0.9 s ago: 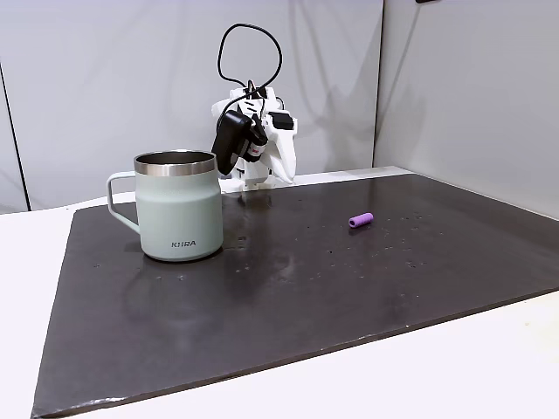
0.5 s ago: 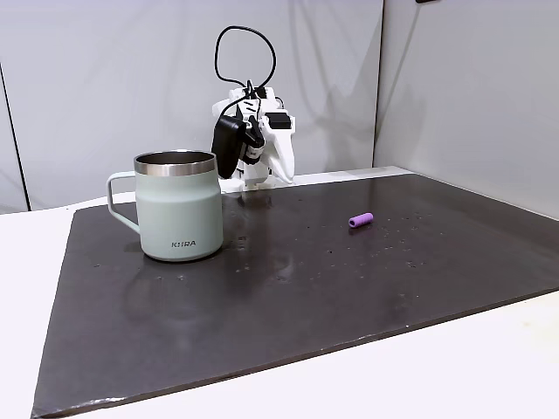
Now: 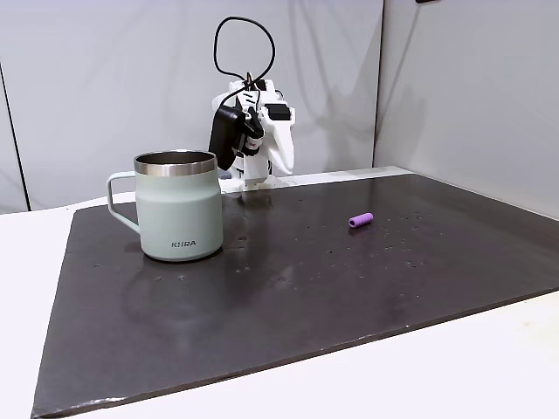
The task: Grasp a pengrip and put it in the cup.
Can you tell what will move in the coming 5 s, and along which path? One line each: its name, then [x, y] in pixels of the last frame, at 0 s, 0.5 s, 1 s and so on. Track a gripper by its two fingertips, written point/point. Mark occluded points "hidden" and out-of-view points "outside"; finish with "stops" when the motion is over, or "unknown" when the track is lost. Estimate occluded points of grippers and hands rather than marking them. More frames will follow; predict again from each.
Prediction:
purple pen grip: [361, 220] [361, 220] [361, 220] [361, 220] [361, 220] [363, 221] [364, 220] [364, 199] [327, 148] [251, 96] [178, 87]
white robot gripper: [287, 174]/[291, 172] [293, 168]/[296, 168] [315, 194]/[318, 194] [336, 205]/[343, 204] [343, 216]/[356, 217] [351, 223]/[367, 227] [357, 221]/[368, 224] [357, 200]/[365, 202] [321, 148]/[328, 150] [249, 94]/[252, 97] [179, 86]/[177, 88]

